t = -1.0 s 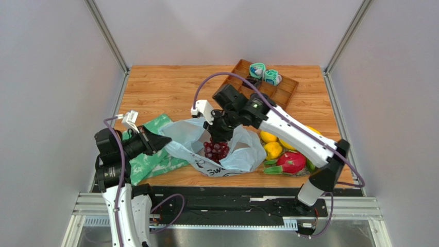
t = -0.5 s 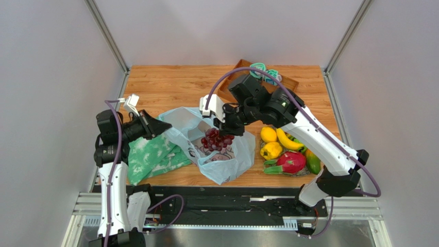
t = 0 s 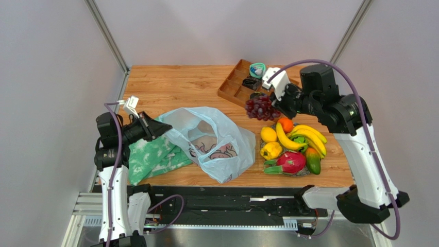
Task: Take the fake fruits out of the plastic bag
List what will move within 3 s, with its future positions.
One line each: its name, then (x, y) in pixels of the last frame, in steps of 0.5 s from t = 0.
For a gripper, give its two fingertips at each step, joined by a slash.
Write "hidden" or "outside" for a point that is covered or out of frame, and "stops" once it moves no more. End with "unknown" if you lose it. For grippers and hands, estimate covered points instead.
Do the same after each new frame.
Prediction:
dark red grape bunch: (262, 107) (289, 127) (291, 134) (288, 140) stops
light blue plastic bag: (211, 142) (211, 142) (211, 144) (213, 145) (205, 133) (200, 112) (201, 112)
robot's left gripper: (171, 126)/(171, 126) (172, 127)/(172, 127) (172, 129)/(172, 129) (173, 132)/(173, 132) (167, 107)/(167, 107) (154, 77)/(164, 74) (150, 98)/(165, 99)
robot's right gripper: (272, 105)/(273, 104) (300, 121)/(301, 120) (298, 130)/(298, 130) (292, 140)/(301, 133) (293, 115)/(314, 107) (292, 110)/(315, 105) (297, 113)/(321, 109)

